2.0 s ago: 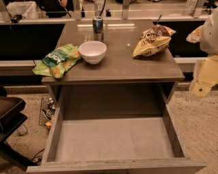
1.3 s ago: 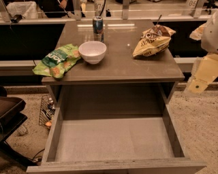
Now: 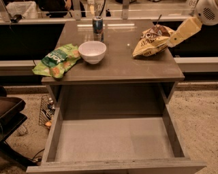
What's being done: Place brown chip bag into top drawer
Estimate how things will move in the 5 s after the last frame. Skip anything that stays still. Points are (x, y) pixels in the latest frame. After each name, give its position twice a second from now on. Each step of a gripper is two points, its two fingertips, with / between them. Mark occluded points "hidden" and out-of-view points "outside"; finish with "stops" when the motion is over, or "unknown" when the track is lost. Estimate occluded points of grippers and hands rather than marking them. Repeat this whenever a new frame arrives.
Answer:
brown chip bag: (154, 41) (154, 41) (154, 41) (154, 41) (154, 41) (154, 41) (154, 41) (152, 41) (151, 40) (151, 40) (160, 34)
robot gripper with yellow fingers: (164, 47)/(190, 14) (155, 45)/(184, 15) (149, 40)/(172, 16) (145, 38)/(169, 20) (142, 39)/(168, 23) (141, 42)/(165, 28) (141, 43)/(161, 32) (143, 43)/(153, 35) (144, 43)/(149, 36) (145, 43)/(149, 36) (156, 33)/(160, 28)

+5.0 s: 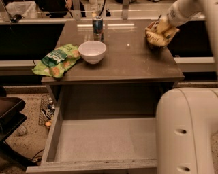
brown chip bag: (160, 34) (180, 21) (199, 15) (209, 19) (205, 38) (192, 61) (185, 70) (179, 75) (162, 90) (144, 108) (135, 118)
robot gripper with yellow fingers: (156, 33)/(160, 28) (178, 16)/(181, 11) (200, 6)/(202, 1) (213, 7)/(214, 1) (215, 33)/(215, 26) (202, 58)/(201, 52) (194, 70)/(194, 63) (190, 75)/(190, 68) (175, 93)/(176, 86) (155, 110)/(157, 103) (142, 121)/(144, 113)

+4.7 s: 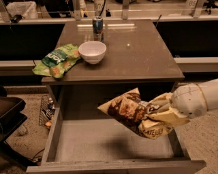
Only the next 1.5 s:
brown chip bag: (137, 114) (133, 120) (131, 119) (131, 120)
robot gripper with yellow fingers: (149, 116)/(150, 109) (139, 123)/(141, 115) (135, 122)/(137, 115) (134, 122)/(137, 115)

